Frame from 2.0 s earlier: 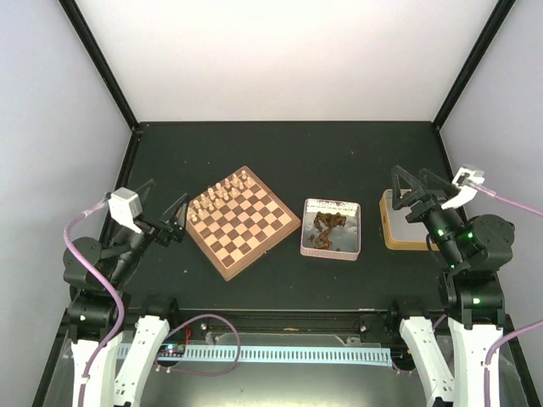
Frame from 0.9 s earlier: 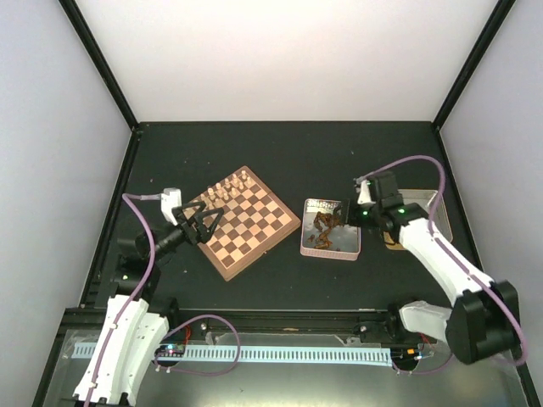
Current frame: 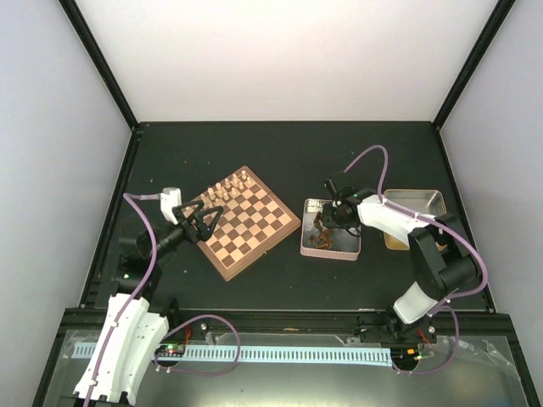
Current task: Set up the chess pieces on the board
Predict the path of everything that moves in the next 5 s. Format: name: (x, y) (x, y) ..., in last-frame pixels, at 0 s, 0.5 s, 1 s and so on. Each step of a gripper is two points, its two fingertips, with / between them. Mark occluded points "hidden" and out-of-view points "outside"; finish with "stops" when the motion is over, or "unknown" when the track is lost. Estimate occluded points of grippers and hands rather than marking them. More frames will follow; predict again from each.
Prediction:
dark chess pawn: hidden hidden (286, 215) hidden hidden hidden hidden hidden hidden hidden (253, 240)
robot's left gripper: (203, 202)/(221, 208) (200, 201)/(220, 206) (192, 203)/(214, 203) (189, 205)/(211, 203) (170, 207)/(196, 201) (164, 207)/(190, 200) (165, 207)/(190, 200) (164, 207)/(190, 199) (164, 207)/(190, 199) (165, 206)/(191, 199) (174, 204)/(199, 201)
robot's right gripper: (331, 220)/(336, 220) (336, 208)/(340, 208) (290, 211)/(293, 210) (272, 221)/(275, 220) (248, 240)/(252, 238) (255, 240)/(259, 238) (251, 238)/(255, 236) (253, 239)/(257, 237) (250, 239)/(255, 237) (245, 233)/(258, 227) (314, 207)/(328, 208)

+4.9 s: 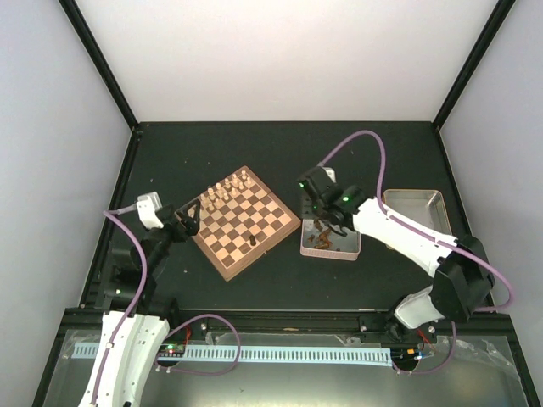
robot's left gripper: (173, 205)/(198, 201) (178, 203)/(202, 201) (178, 203)/(202, 200) (178, 205)/(202, 202) (183, 219)/(205, 217) (182, 222)/(205, 221) (176, 216)/(202, 215) (174, 216)/(201, 214) (173, 216)/(201, 214) (173, 216)/(201, 214) (181, 212)/(207, 212)
robot's right gripper: (305, 204)/(320, 204) (338, 218)/(350, 220) (341, 219)/(345, 220) (344, 211)/(347, 211) (317, 210)/(320, 210) (281, 227)/(284, 226) (265, 233)/(268, 232) (264, 235)/(267, 234) (259, 235)/(266, 233) (259, 223)/(270, 220) (319, 207)/(331, 209)

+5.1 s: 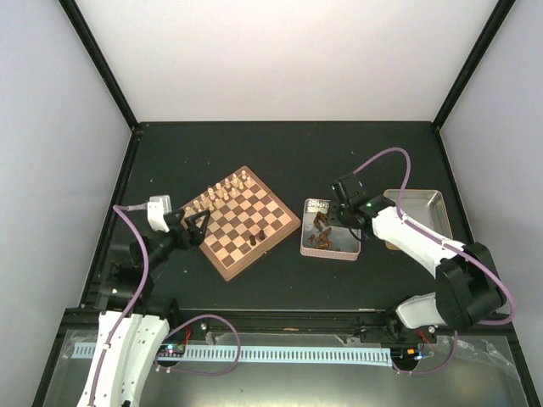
dark chess pawn: hidden hidden (331, 220) (330, 218) (325, 215) (321, 214) (321, 209) (325, 208) (327, 207) (327, 200) (306, 206)
robot's left gripper: (184, 211)/(209, 212) (185, 211)/(210, 212) (185, 211)/(210, 211) (185, 210)/(210, 210) (185, 210)/(210, 210) (220, 216)/(235, 221) (284, 220)/(299, 230) (321, 217)/(334, 228) (329, 215)/(335, 220) (323, 216)/(326, 218) (271, 212)/(274, 214)
robot's right gripper: (330, 214)/(343, 216) (330, 221)/(340, 222) (326, 211)/(334, 211) (331, 208)/(333, 208) (323, 205)/(325, 205) (321, 209)/(323, 209) (327, 200)/(328, 201) (333, 202)/(334, 203) (335, 201)/(335, 202) (335, 196)/(335, 197) (308, 198)/(310, 198)

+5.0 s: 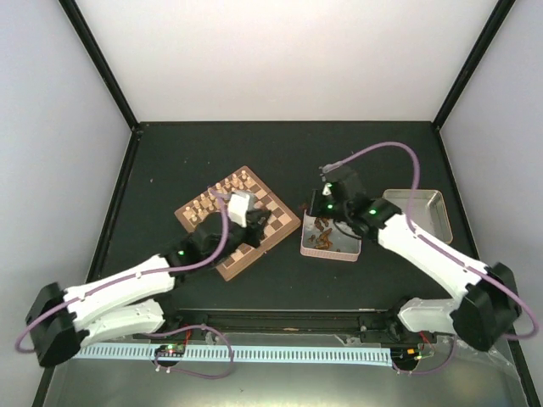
dark chess pawn: (304, 207) hidden hidden hidden (269, 230) (269, 230) (269, 230) (269, 230) (269, 230) hidden (269, 230)
robot's left gripper: (265, 210)/(269, 211) (210, 202)/(213, 203) (209, 207)/(213, 208) (209, 207)/(213, 207) (223, 210)/(226, 210) (271, 212)/(274, 215) (285, 216)/(286, 219) (284, 215)/(285, 219) (279, 203)/(286, 219) (266, 191)/(282, 209) (275, 189)/(275, 187)
robot's right gripper: (306, 199)/(307, 199) (272, 222)/(274, 222) (268, 223)/(269, 222) (266, 224)/(271, 222) (264, 203)/(279, 200) (272, 208)/(287, 201) (278, 214)/(288, 210) (278, 214)/(284, 212) (279, 210)/(282, 210) (293, 190)/(295, 190) (287, 187)/(288, 186)

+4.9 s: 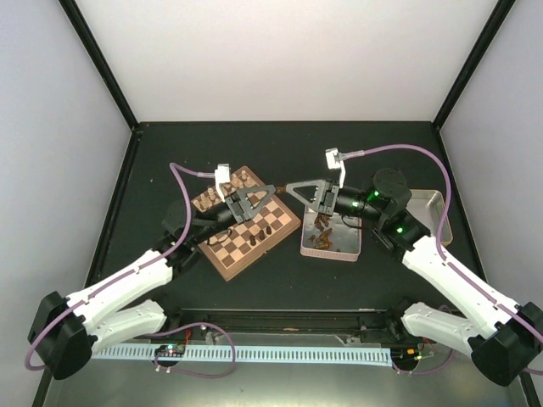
robot's left gripper: (272, 189)/(274, 188) (283, 188)/(280, 186) (279, 188)/(278, 188) (271, 189)/(275, 190) (284, 208)/(287, 210) (285, 213)/(289, 215) (285, 213)/(288, 215) (283, 213)/(286, 215) (285, 215)/(288, 217) (279, 208)/(294, 215) (271, 196)/(290, 203)
robot's right gripper: (288, 187)/(288, 187) (286, 189)/(286, 188) (287, 190)/(289, 187) (313, 183)/(327, 185) (331, 187)/(348, 193) (333, 189)/(350, 195) (333, 190)/(350, 196) (333, 190)/(350, 197) (332, 192)/(350, 199) (332, 192)/(350, 199) (327, 198)/(345, 204)

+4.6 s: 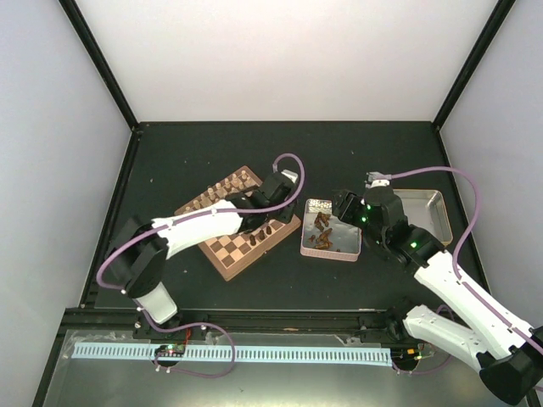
robot's left gripper: (277, 198)/(293, 204) (274, 202)/(292, 210) (279, 212)/(294, 221) (278, 214)/(290, 221) (279, 216)/(288, 222) (279, 216)/(290, 223) (258, 195)/(275, 201) (229, 201)/(248, 204) (220, 204)/(240, 206) (224, 207)/(243, 209) (241, 212)/(257, 215)
robot's right gripper: (332, 193)/(350, 199) (324, 204)/(342, 210) (324, 207)/(342, 213) (324, 207)/(343, 212) (324, 207)/(343, 212) (323, 210)/(340, 215) (315, 218)/(326, 218) (313, 222)/(320, 222) (313, 219)/(320, 218) (319, 213)/(322, 213) (319, 207)/(322, 207)

